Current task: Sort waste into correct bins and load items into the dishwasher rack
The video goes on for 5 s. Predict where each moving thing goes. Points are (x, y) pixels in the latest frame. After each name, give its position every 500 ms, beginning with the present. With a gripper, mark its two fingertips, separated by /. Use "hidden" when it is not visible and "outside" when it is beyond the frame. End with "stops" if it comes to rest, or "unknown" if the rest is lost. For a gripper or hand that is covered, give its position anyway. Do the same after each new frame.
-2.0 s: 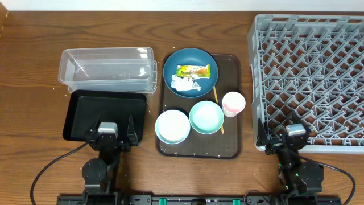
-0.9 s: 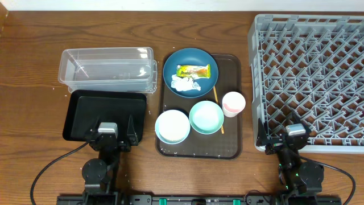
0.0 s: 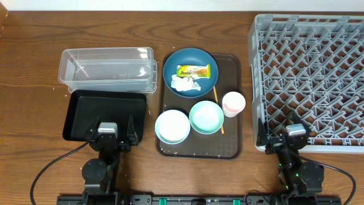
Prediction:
robot's left gripper: (101, 116)/(131, 117) (102, 116)/(131, 116) (111, 105)/(139, 107) (113, 101)/(141, 101) (144, 71)/(170, 78) (171, 72)/(191, 81) (180, 84)/(191, 90) (183, 80)/(186, 81) (143, 54)/(148, 55) (125, 53)/(143, 55) (164, 66)/(180, 72)
robot's right gripper: (260, 119)/(291, 114) (271, 110)/(305, 108) (265, 90)/(298, 86) (259, 86)/(290, 81) (258, 86)/(289, 81) (257, 87)/(287, 83) stops

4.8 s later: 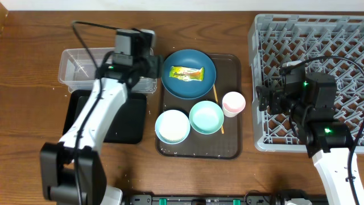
yellow snack wrapper: (187, 73) (187, 73) (188, 75) (189, 75) (189, 74) (188, 72) (186, 71) hidden hidden (108, 69) (107, 70)
robot's left gripper: (148, 59)/(165, 62) (184, 70)/(198, 78) (192, 78)/(206, 87) (187, 73)/(200, 84) (185, 69)/(199, 81) (182, 70)/(192, 78) (185, 77)/(186, 78) (174, 64)/(175, 65) (124, 57)/(128, 58) (118, 57)/(130, 58) (139, 64)/(153, 66)

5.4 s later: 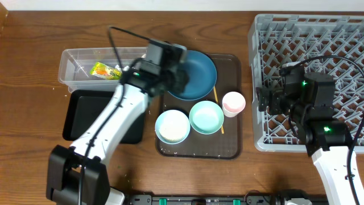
pink cup: (233, 104) (233, 106) (233, 108) (224, 97) (213, 84) (205, 73) (208, 76) (211, 78) (211, 78) (224, 68) (265, 76)
robot's left gripper: (180, 75)/(193, 80) (214, 90)/(225, 98) (224, 102)/(228, 104) (218, 92)/(218, 92) (198, 70)/(198, 70) (198, 72)/(198, 72) (202, 75)/(202, 75) (202, 76)/(202, 76) (202, 76)/(203, 76) (181, 79)/(190, 78) (149, 77)/(162, 77)
robot's right gripper: (257, 89)/(287, 86) (270, 91)/(301, 94) (274, 90)/(306, 95) (275, 90)/(307, 95) (242, 93)/(264, 82) (225, 102)/(234, 78) (219, 96)/(227, 68) (215, 93)/(220, 68) (215, 90)/(219, 72) (224, 80)/(235, 69) (257, 70)/(273, 66)

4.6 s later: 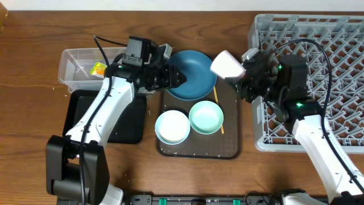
pink cup: (227, 66) (275, 78) (322, 90) (359, 101) (355, 110) (354, 113) (354, 114) hidden hidden (354, 114) (354, 114)
mint green bowl: (206, 117) (206, 117) (206, 117) (206, 117) (206, 117) (206, 117) (206, 117) (206, 117) (206, 117) (206, 117) (225, 90)
robot's left gripper: (175, 81)/(184, 79) (146, 76)/(159, 76) (144, 76)/(157, 76) (144, 76)/(157, 75) (144, 77)/(156, 76) (144, 77)/(157, 76) (144, 77)/(157, 77) (143, 83)/(156, 82) stops
robot's right gripper: (229, 77)/(241, 68) (270, 68)/(288, 66) (341, 71)/(360, 80) (361, 100)/outside (355, 106)/outside (347, 101)/outside (337, 74)/(359, 90) (249, 70)/(268, 67) (221, 97)/(234, 93) (216, 110)/(225, 107) (223, 112)/(223, 112)

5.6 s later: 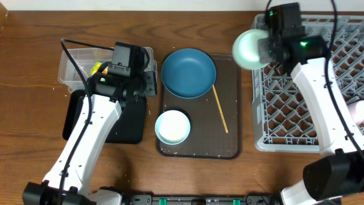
mint green bowl: (253, 50) hidden hidden hidden hidden hidden (348, 72) stops
robot's left gripper: (143, 83)/(156, 82) (143, 83)/(156, 82) (143, 83)/(156, 82) (143, 83)/(156, 82) (143, 83)/(156, 82) (142, 84)/(157, 83) (158, 95)/(173, 96) (181, 116)/(195, 119) (189, 128)/(194, 130) (189, 124)/(189, 124) (160, 106)/(160, 106)
robot's right gripper: (276, 46)/(276, 46) outside outside outside (352, 80)/(359, 80) (335, 65)/(356, 69) (277, 59)/(296, 62) (259, 61)/(278, 61) stops

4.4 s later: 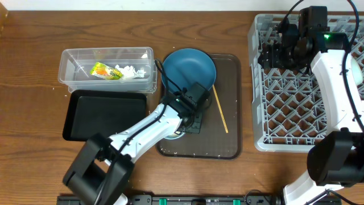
light blue bowl: (171, 122) hidden (121, 106) (126, 103) (127, 101) (125, 101) (124, 101) (123, 101) (124, 102) (126, 104) (141, 104)
white rice: (171, 123) hidden (119, 109) (118, 114) (121, 120) stops
robot's left gripper: (189, 125)/(190, 125) (169, 110)/(169, 110) (135, 98)/(135, 98) (128, 94)/(128, 93) (124, 91)/(124, 91) (119, 89)/(118, 89) (119, 91)/(119, 91) (118, 90)/(118, 90) (116, 91)/(116, 91) (122, 93)/(122, 93) (140, 97)/(140, 97)

